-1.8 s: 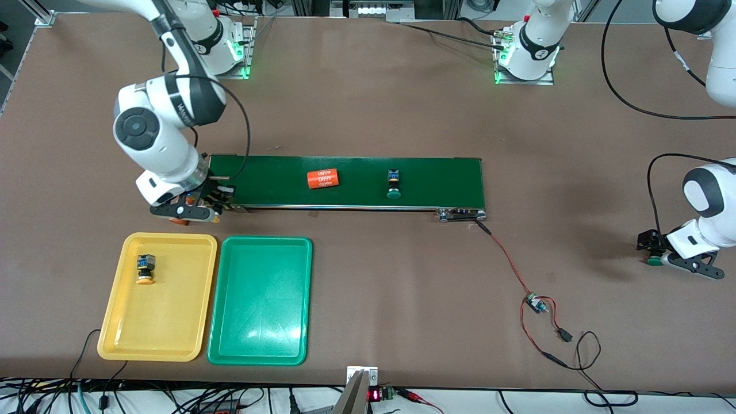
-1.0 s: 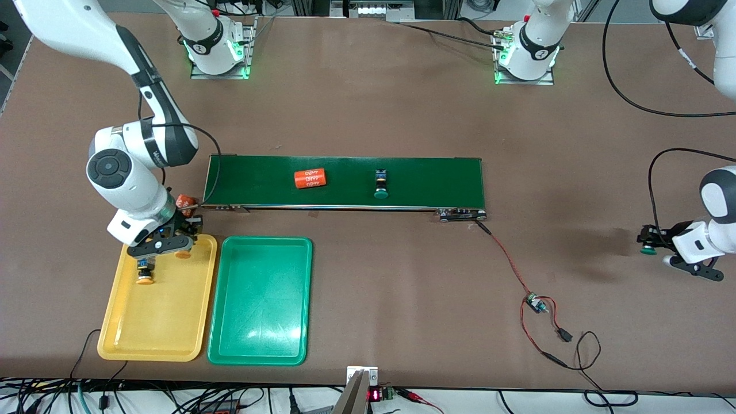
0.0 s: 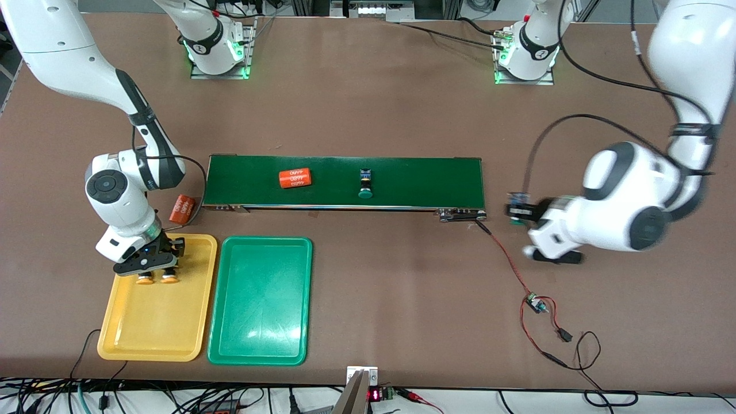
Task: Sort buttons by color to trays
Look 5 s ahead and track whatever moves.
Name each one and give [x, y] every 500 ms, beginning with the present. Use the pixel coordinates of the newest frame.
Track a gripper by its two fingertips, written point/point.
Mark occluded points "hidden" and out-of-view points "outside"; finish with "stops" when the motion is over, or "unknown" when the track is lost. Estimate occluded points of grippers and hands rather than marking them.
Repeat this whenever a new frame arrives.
green push button: [366, 184] [358, 184] [350, 184] [342, 184] [334, 183] [327, 183] [319, 183] [312, 183] [304, 183] [297, 183] [290, 183]
green push button: [517, 209] [479, 195] [440, 180] [427, 177] [419, 177] [412, 177] [404, 177] [398, 177] [391, 177] [384, 176] [377, 176]
orange cylinder: [294, 178] [287, 178] [280, 177] [272, 177] [265, 177] [258, 177] [250, 177] [242, 177] [235, 177] [228, 177] [221, 177]
robot's left gripper: [509, 209]/[523, 211] [436, 183]/[449, 185] [429, 179]/[445, 182] [455, 191]/[488, 195] [527, 201]/[565, 204] [586, 179]/[631, 180] [601, 165]/[648, 166] [602, 166]/[649, 166] [598, 165]/[645, 165] [597, 155]/[644, 156] [596, 158]/[643, 160]
robot's right gripper: [158, 266]/[175, 263] [147, 267]/[181, 261] [159, 242]/[194, 240] [173, 212]/[210, 212] [198, 189]/[234, 191] [229, 172]/[262, 176] [249, 163]/[281, 167] [261, 163]/[292, 166] [261, 167]/[292, 168] [262, 170]/[293, 169] [266, 176]/[296, 174]

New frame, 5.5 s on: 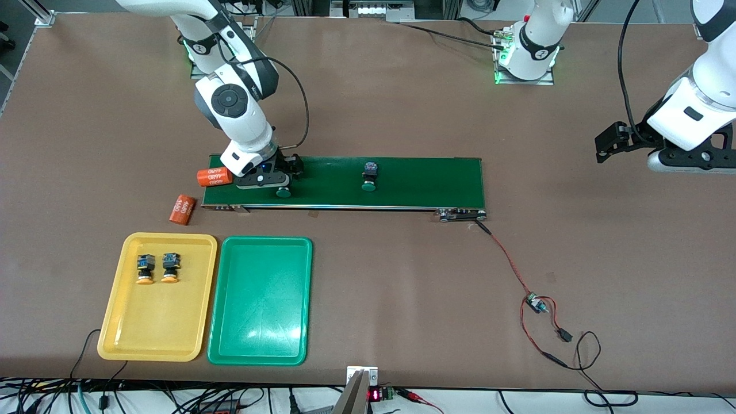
green push button: [283, 183] [278, 184] [266, 197] [239, 221] [226, 243] [228, 255] [232, 262] stops
green push button: [369, 176] [362, 176] [356, 176] [348, 176] [342, 176] [335, 176] [329, 175] [323, 175] [316, 175] [309, 175] [302, 175]
orange cylinder: [214, 176] [207, 176] [198, 180] hidden hidden [166, 149] [165, 147] [162, 141] [161, 137] stops
robot's right gripper: [265, 179]/[295, 177] [273, 182]/[285, 182] [263, 197]/[274, 196] [223, 225]/[235, 224] [223, 243]/[235, 243] [224, 255]/[235, 254] [224, 263]/[235, 263] [223, 266]/[241, 264] [216, 267]/[245, 265] [217, 249]/[250, 250] [236, 219]/[270, 222]

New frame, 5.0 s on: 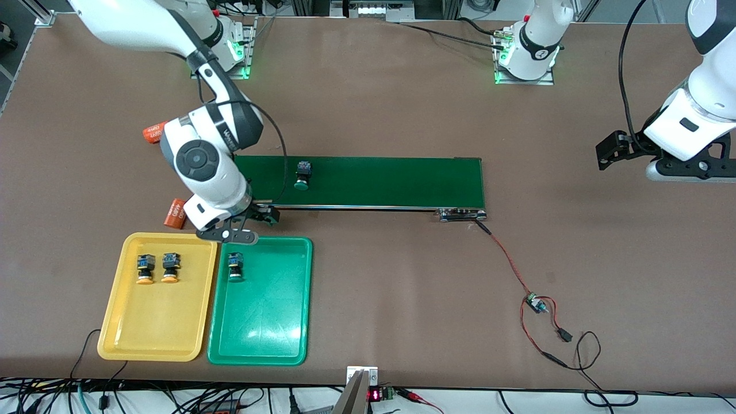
green push button: [302, 175] [295, 175] [289, 175] [283, 175] [280, 175] [276, 181] [266, 205] [257, 228] [253, 249] [257, 259] [259, 262]
robot's right gripper: [236, 219]/[270, 222] [241, 198]/[274, 201] [249, 184]/[281, 188] [257, 177]/[288, 181] [262, 176]/[291, 179] [270, 179]/[283, 180] [260, 194]/[274, 195] [244, 225]/[259, 225] [243, 255]/[257, 256] [249, 266]/[263, 265] [244, 268]/[270, 267]

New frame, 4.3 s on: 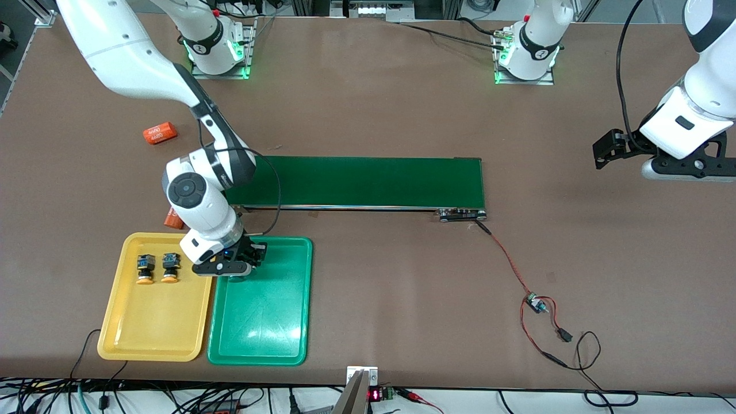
robot's right gripper: [245, 264]/[258, 264] [250, 267]/[266, 266] [236, 267]/[268, 267] [199, 244]/[236, 245] [152, 201]/[193, 206] [103, 160]/[146, 167] [93, 148]/[134, 152] [91, 144]/[133, 149] [95, 144]/[137, 148] [94, 144]/[136, 149] [86, 144]/[127, 150]

